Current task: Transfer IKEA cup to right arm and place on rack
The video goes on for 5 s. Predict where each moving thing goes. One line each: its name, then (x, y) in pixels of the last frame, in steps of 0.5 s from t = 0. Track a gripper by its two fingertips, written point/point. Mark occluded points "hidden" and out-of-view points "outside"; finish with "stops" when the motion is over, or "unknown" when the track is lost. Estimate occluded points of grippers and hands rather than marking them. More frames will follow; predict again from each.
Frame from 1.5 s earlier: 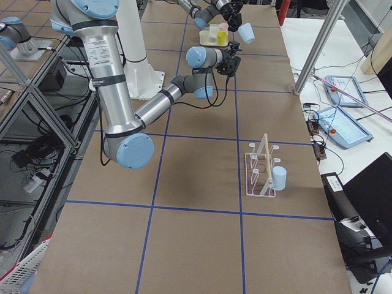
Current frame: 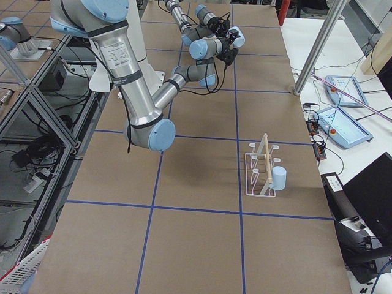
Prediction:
light blue cup: (237, 37) (236, 38) (235, 40) (235, 42) (235, 42) (236, 42) (237, 42) (241, 44) (251, 75) (261, 106) (259, 134)
robot's left gripper: (231, 40)/(231, 40) (230, 43)/(231, 42) (229, 44)/(229, 44) (228, 45)/(228, 45) (228, 46)/(228, 45) (227, 47)/(227, 47) (224, 50)/(229, 41) (222, 52)/(229, 37) (225, 52)/(232, 38) (227, 55)/(232, 44) (226, 55)/(230, 47)
robot's right gripper: (239, 36)/(231, 52) (239, 36)/(231, 51) (239, 36)/(232, 52) (240, 37)/(232, 52) (240, 37)/(232, 52) (240, 39)/(234, 50) (240, 39)/(235, 50) (247, 41)/(242, 53) (261, 61)/(257, 74) (267, 98)/(265, 113) (265, 135)/(263, 150)

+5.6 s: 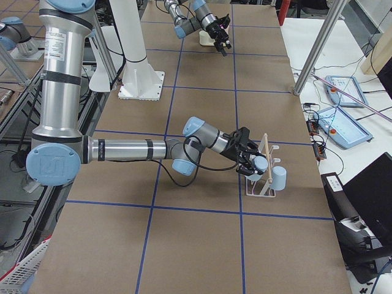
robot's left gripper: (226, 55)/(230, 48) (226, 55)/(230, 49) (226, 56)/(230, 49) (226, 55)/(230, 49) (226, 56)/(230, 49) (226, 55)/(230, 49) (227, 54)/(231, 48) (234, 33)/(237, 32) (234, 16)/(235, 19) (232, 11)/(231, 16) (232, 13)/(230, 17)
robot's right gripper: (265, 159)/(262, 173) (267, 159)/(265, 173) (268, 161)/(266, 175) (267, 159)/(266, 172) (266, 162)/(265, 176) (266, 159)/(264, 177) (266, 152)/(265, 170) (261, 127)/(260, 146) (254, 95)/(251, 114) (247, 71)/(242, 89) (240, 61)/(236, 79)

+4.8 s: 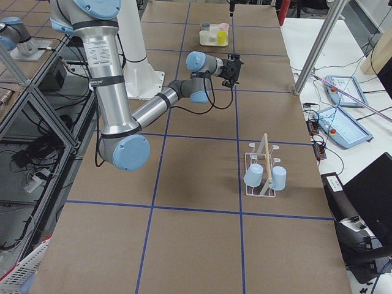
pink cup: (224, 29) (224, 29) (224, 29) (224, 29) (224, 29) (224, 29) (225, 29) (234, 23) (244, 17) (247, 19) (246, 28)
robot's left gripper: (233, 11)/(231, 16) (232, 15)/(230, 20) (230, 17)/(228, 22) (229, 18)/(227, 22) (227, 20)/(225, 25) (226, 22)/(224, 26) (225, 25)/(225, 25) (230, 11)/(230, 11) (242, 5)/(242, 5) (247, 18)/(247, 18) (242, 37)/(242, 37)
robot's right gripper: (243, 65)/(238, 83) (240, 58)/(235, 76) stops

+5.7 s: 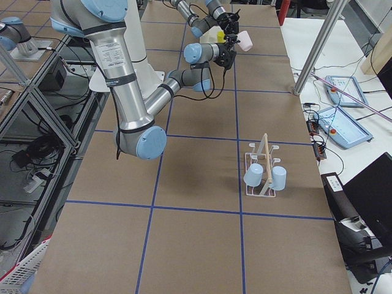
pink cup: (244, 40) (243, 40) (241, 40) (240, 40) (239, 42) (237, 43) (237, 43) (236, 43) (236, 43) (240, 47) (253, 62)
robot's left gripper: (239, 42)/(239, 42) (242, 38)/(242, 37) (236, 41)/(237, 40) (233, 43)/(233, 43) (230, 45)/(231, 45) (230, 46)/(230, 46) (229, 46)/(229, 46) (227, 47)/(228, 47) (227, 47)/(227, 46) (221, 50)/(230, 37) (221, 52)/(230, 37)
robot's right gripper: (239, 42)/(232, 58) (239, 35)/(232, 51) (241, 34)/(234, 50) (242, 37)/(235, 52) (242, 38)/(235, 53) (242, 38)/(235, 53) (242, 38)/(235, 53) (242, 38)/(235, 53) (242, 39)/(236, 52) (242, 39)/(238, 51) (251, 42)/(247, 54)

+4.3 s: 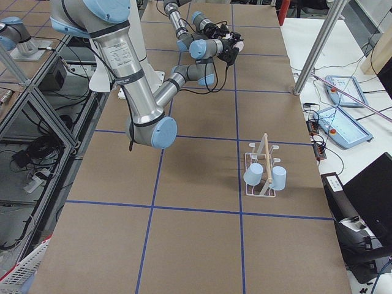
pink cup: (236, 43) (249, 57) (262, 72) (275, 86) (277, 112) (278, 139) (287, 146) (285, 149) (283, 151) (282, 154) (282, 155)
robot's left gripper: (223, 49)/(229, 40) (221, 51)/(230, 37) (224, 55)/(230, 42) (228, 60)/(232, 50) (230, 59)/(233, 53) (229, 55)/(232, 52) stops
robot's right gripper: (242, 40)/(237, 51) (247, 39)/(242, 51) (264, 54)/(261, 67) (281, 80)/(278, 93) (280, 116)/(277, 128) (285, 134)/(282, 145) (298, 141)/(295, 151) (296, 145)/(294, 155) (292, 146)/(290, 156) (290, 149)/(288, 158) (289, 151)/(287, 161)

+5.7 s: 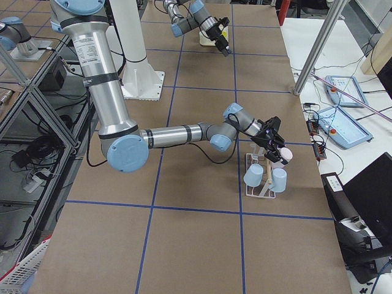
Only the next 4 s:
pink cup: (281, 158) (280, 161) (279, 163) stops
robot's left gripper: (227, 55)/(230, 53) (227, 56)/(230, 53) (227, 55)/(230, 53) (227, 55)/(230, 53) (228, 54)/(231, 52) (230, 46)/(233, 45) (229, 30)/(231, 33) (222, 21)/(221, 26) (216, 17)/(213, 22)
robot's right gripper: (289, 153)/(287, 163) (288, 155)/(285, 165) (286, 154)/(283, 167) (287, 152)/(285, 165) (287, 145)/(285, 161) (268, 132)/(268, 149) (250, 114)/(249, 133) (242, 94)/(238, 113) (240, 78)/(234, 97)

